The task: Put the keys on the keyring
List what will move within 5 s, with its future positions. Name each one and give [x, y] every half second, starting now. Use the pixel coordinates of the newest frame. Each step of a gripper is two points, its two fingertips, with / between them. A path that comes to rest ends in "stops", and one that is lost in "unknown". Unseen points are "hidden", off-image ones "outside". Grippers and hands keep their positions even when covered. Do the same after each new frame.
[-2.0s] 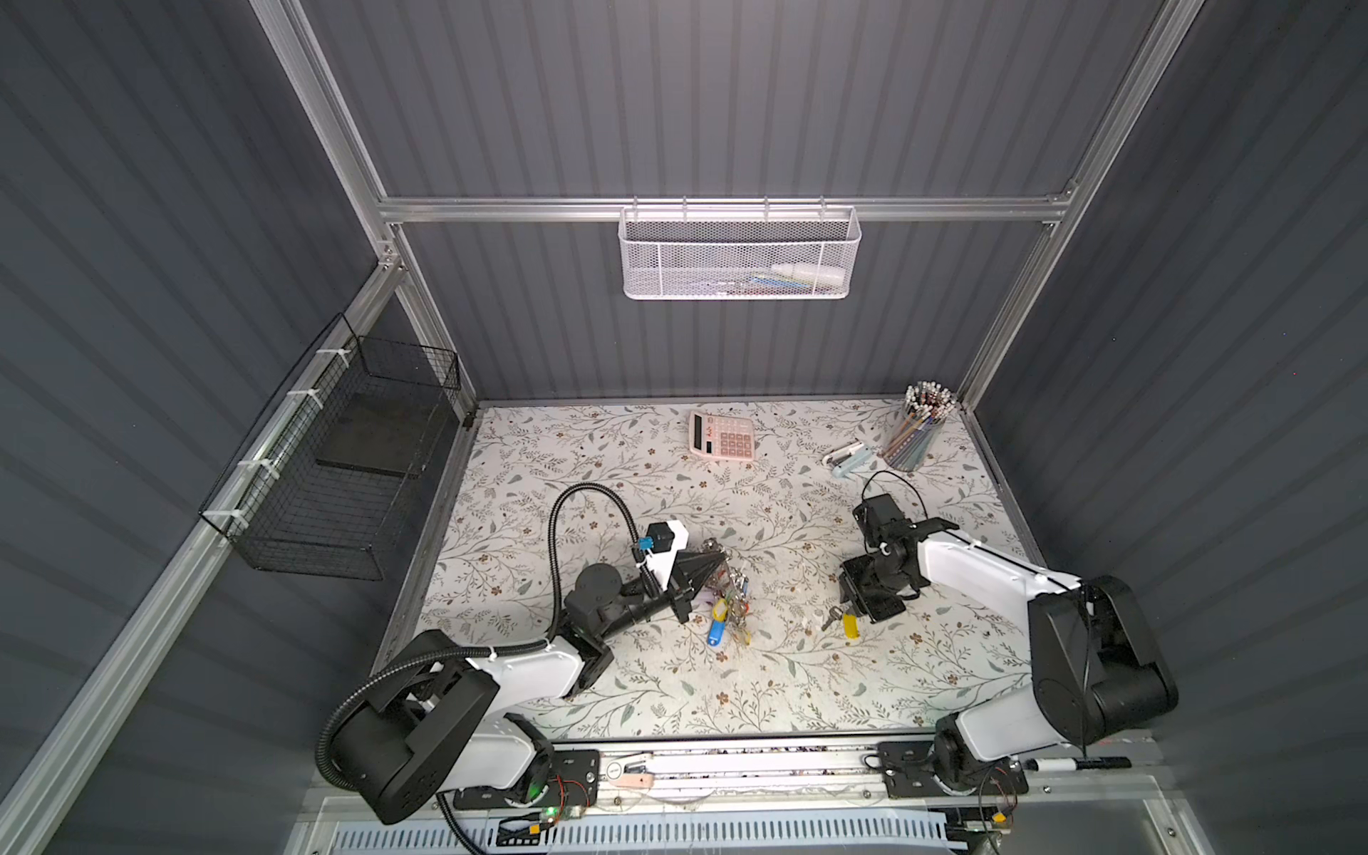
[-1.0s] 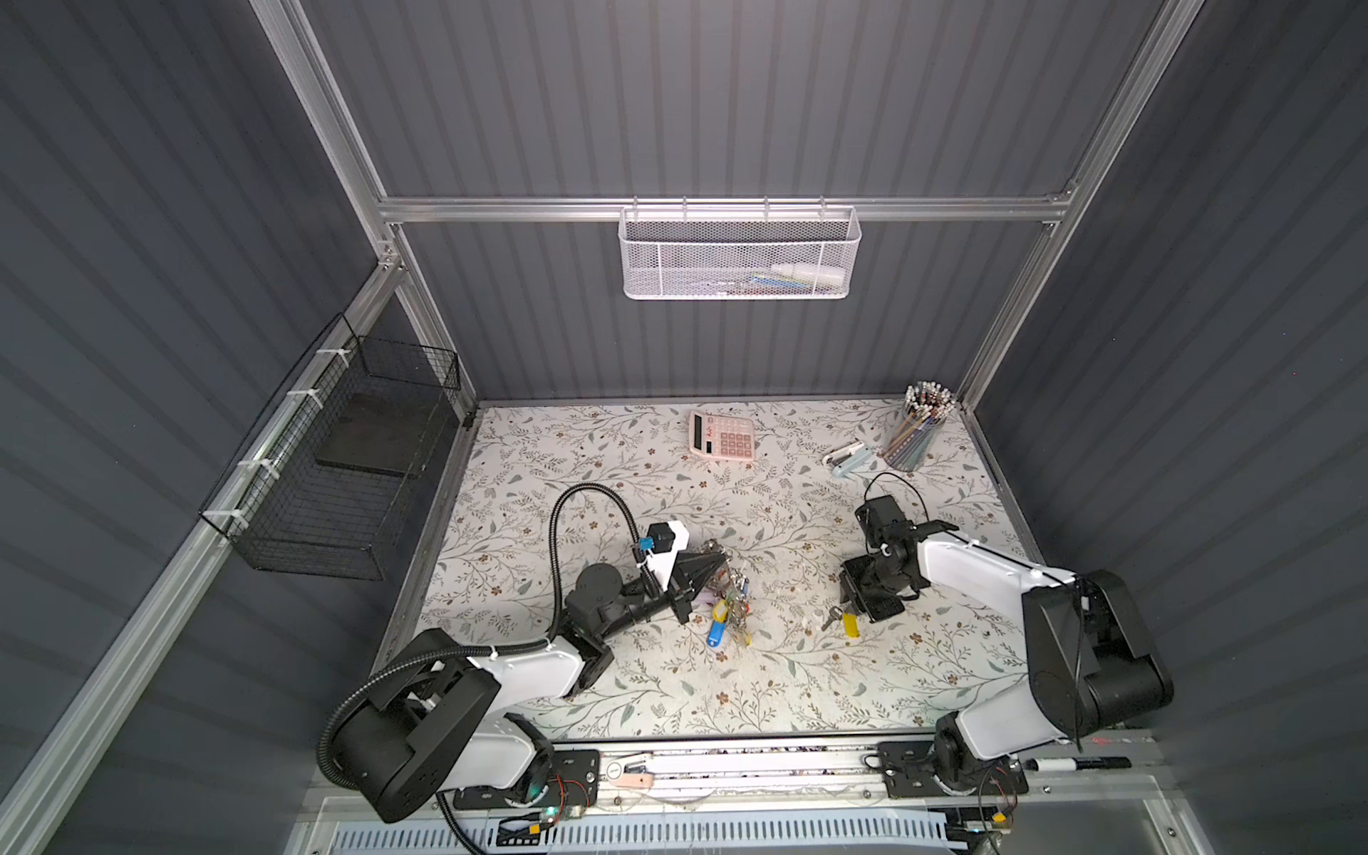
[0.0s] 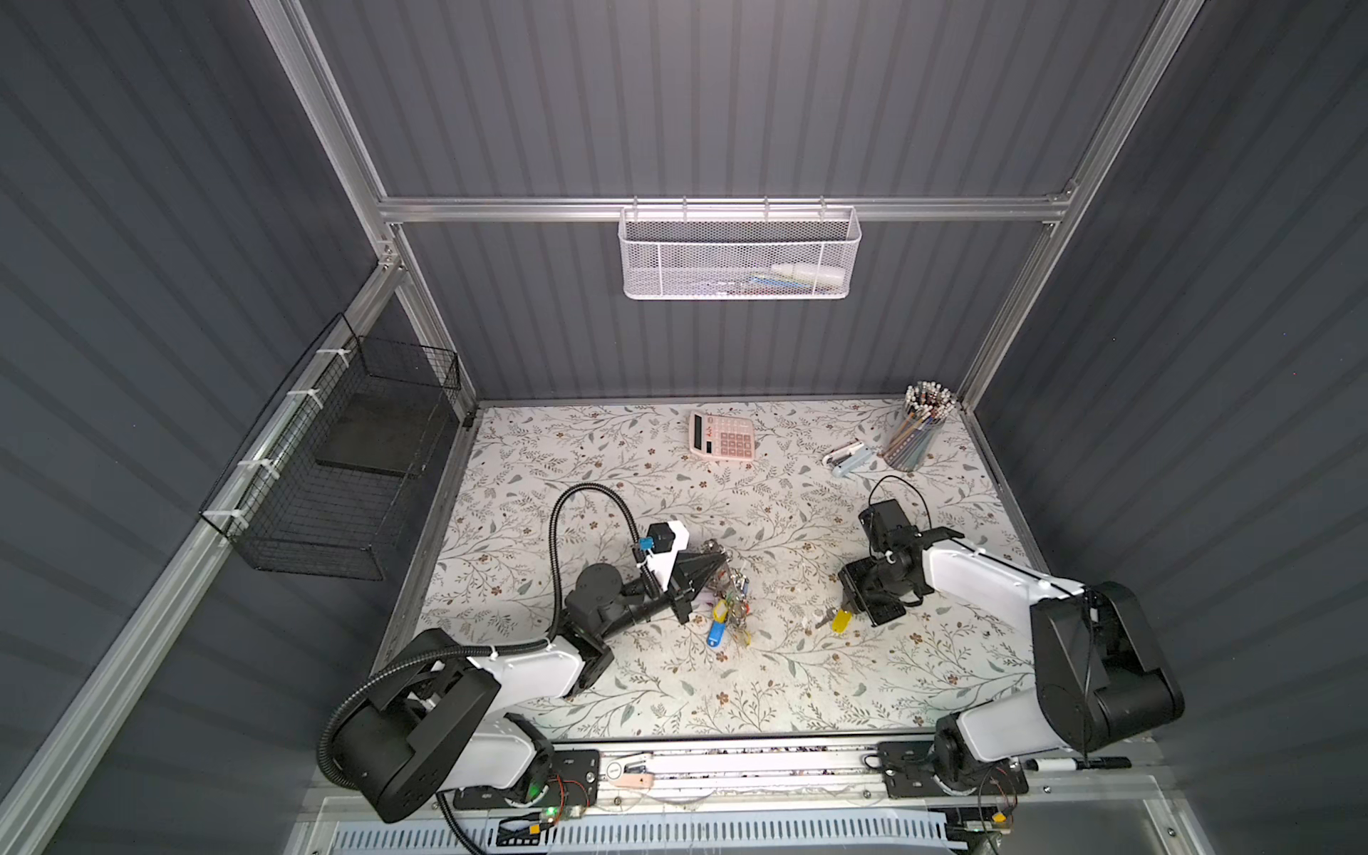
robot's right gripper: [844, 605]/[844, 605] [845, 584]/[853, 601] [837, 587]/[849, 608] [831, 571]/[851, 596] [829, 580]/[846, 606] [820, 591]/[837, 617] [820, 595]/[842, 610] [823, 608]/[839, 617] [827, 610]/[835, 615] stops

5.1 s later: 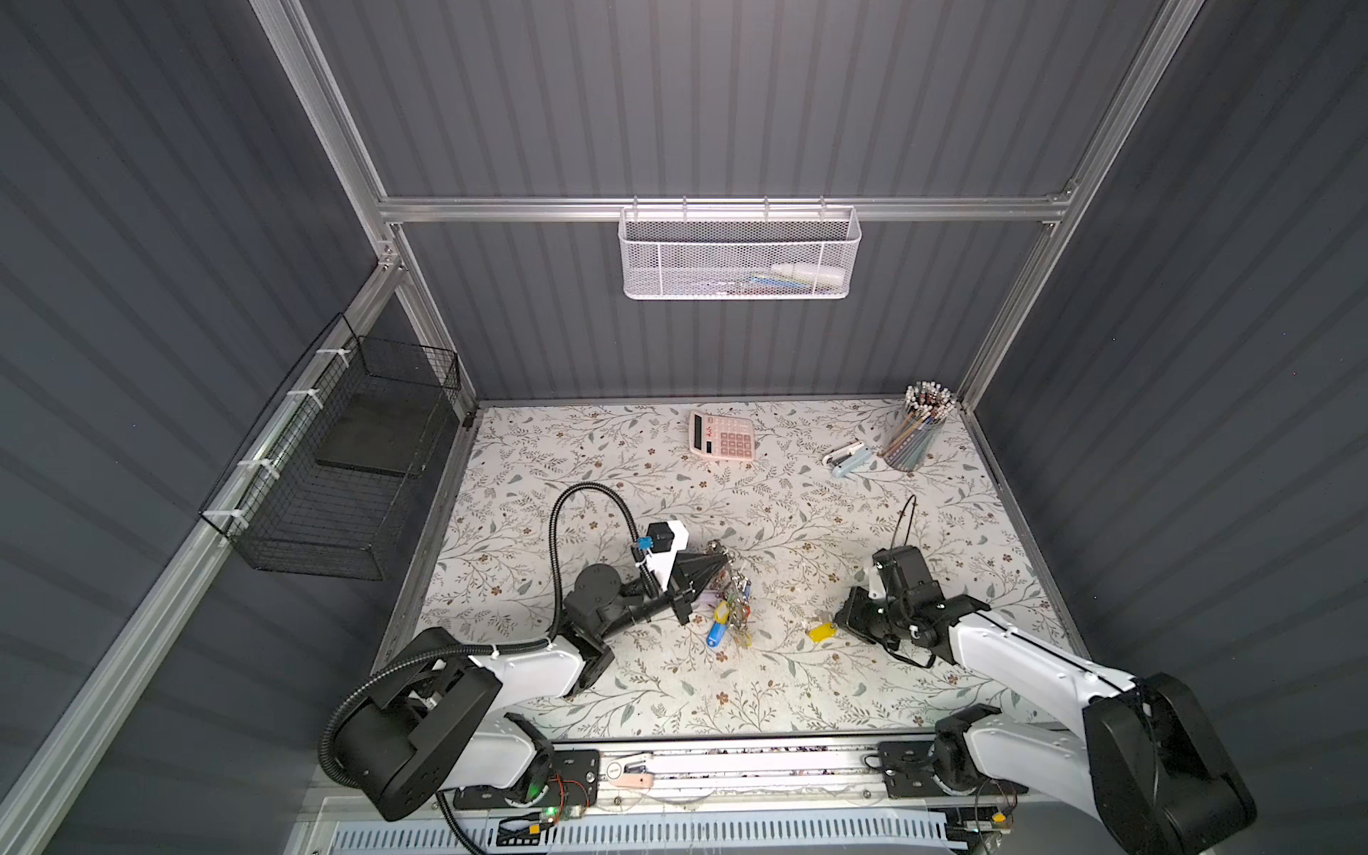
key with yellow tag: [823, 631] [825, 618] [815, 584] [790, 568] [771, 565] [763, 567] [759, 569] [760, 567] [758, 566] [757, 562] [761, 549]
large keyring with colourful keys: [727, 603] [725, 601] [728, 602] [736, 601] [742, 605] [744, 607] [744, 607] [744, 607] [741, 604] [740, 596] [749, 580]
robot's left gripper: [726, 558]/[726, 559] [723, 557]/[724, 558] [733, 551]/[733, 552] [741, 554]/[742, 555] [750, 563]/[751, 564] [752, 565]/[753, 566] [752, 564]/[753, 564] [751, 562]/[752, 563] [751, 560]/[752, 561] [750, 555]/[751, 556] [753, 539]/[754, 540]
robot's right gripper: [835, 616]/[836, 616] [835, 598]/[835, 598] [817, 546]/[817, 546] [790, 545]/[790, 545] [773, 548]/[773, 548] [764, 553]/[764, 553] [762, 553]/[762, 553] [764, 550]/[764, 550] [763, 551]/[763, 551] [763, 547]/[763, 547] [770, 531]/[770, 531]

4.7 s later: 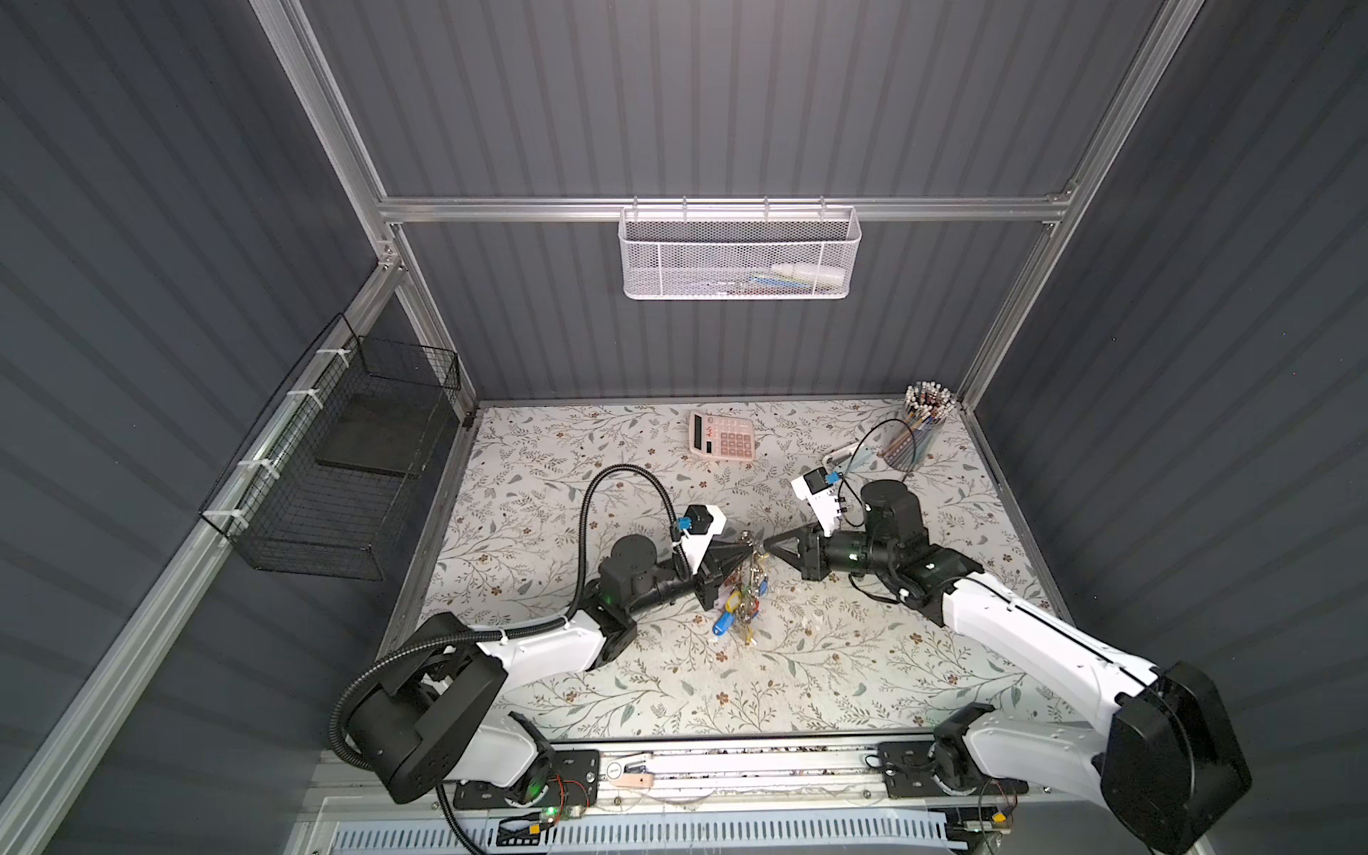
key with yellow tag: [757, 560] [763, 543] [765, 537] stops
large keyring with colourful keys: [740, 592] [753, 574] [757, 565] [759, 566] [763, 559] [766, 554] [768, 556] [770, 559] [772, 561] [766, 562] [756, 560]
robot's left gripper: [752, 549]/[753, 550] [756, 531]/[757, 532] [757, 520]/[757, 521] [755, 521]/[755, 522] [755, 517]/[755, 518] [755, 507]/[755, 508] [759, 513]/[759, 515] [767, 513]/[767, 514] [767, 511]/[768, 512] [766, 510]/[766, 511] [720, 485]/[732, 500]
robot's right gripper: [766, 541]/[766, 541] [771, 522]/[771, 522] [769, 517]/[769, 517] [775, 512]/[775, 512] [767, 511]/[767, 511] [777, 506]/[779, 503] [797, 501]/[801, 491] [778, 510]/[780, 500] [772, 511]/[772, 507] stops

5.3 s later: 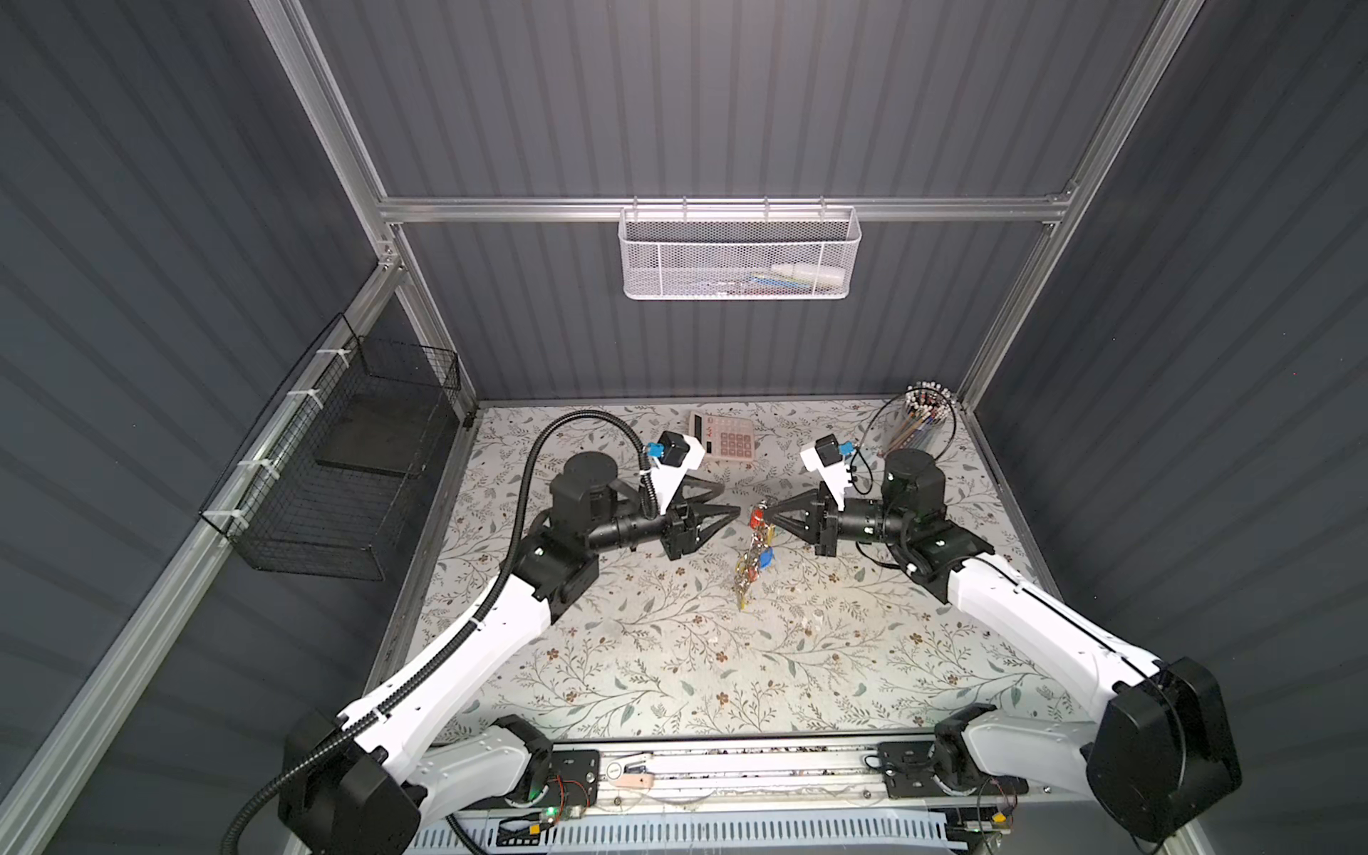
robot's left gripper: [723, 489]/[738, 511] [739, 498]/[748, 515] [750, 517]/[755, 531] [755, 517]/[757, 522] [755, 518]/[755, 519] [755, 518]/[755, 519] [756, 534]/[757, 534] [761, 530]/[761, 531] [762, 519]/[763, 520] stops

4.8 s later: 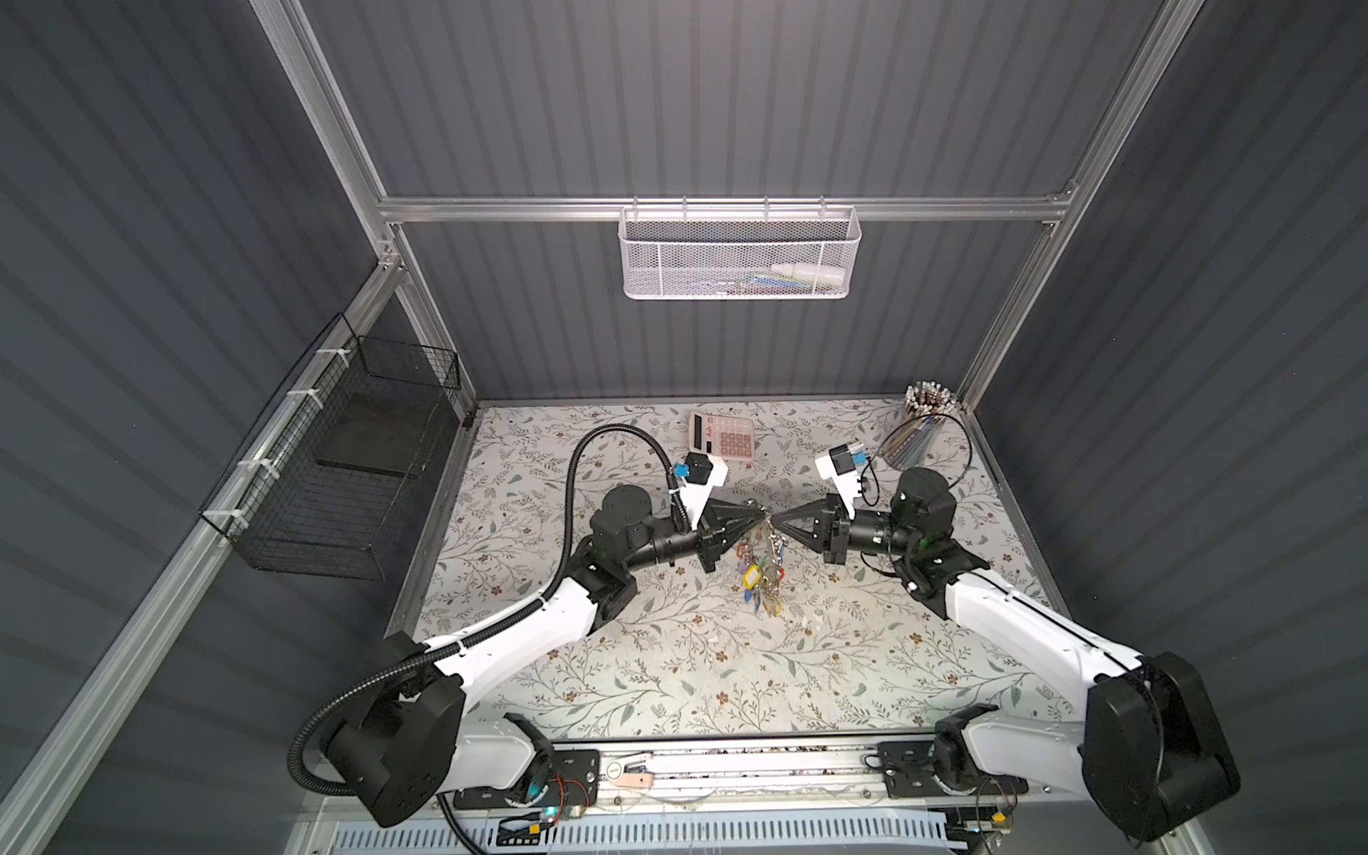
robot's left gripper: [764, 514]/[764, 515] [766, 515]/[767, 516] [763, 513]/[763, 514] [759, 516]/[759, 516] [757, 514]/[758, 514] [758, 513]/[758, 514] [757, 512]/[758, 513] [755, 515]/[757, 518] [733, 497]/[746, 516] [745, 504]/[752, 526] [748, 512]/[753, 532]
robot's right gripper: [773, 521]/[773, 521] [768, 522]/[768, 522] [769, 519]/[769, 519] [796, 503]/[798, 500] [771, 508]/[774, 500] [766, 515]/[767, 510] [765, 512]/[765, 512] stops

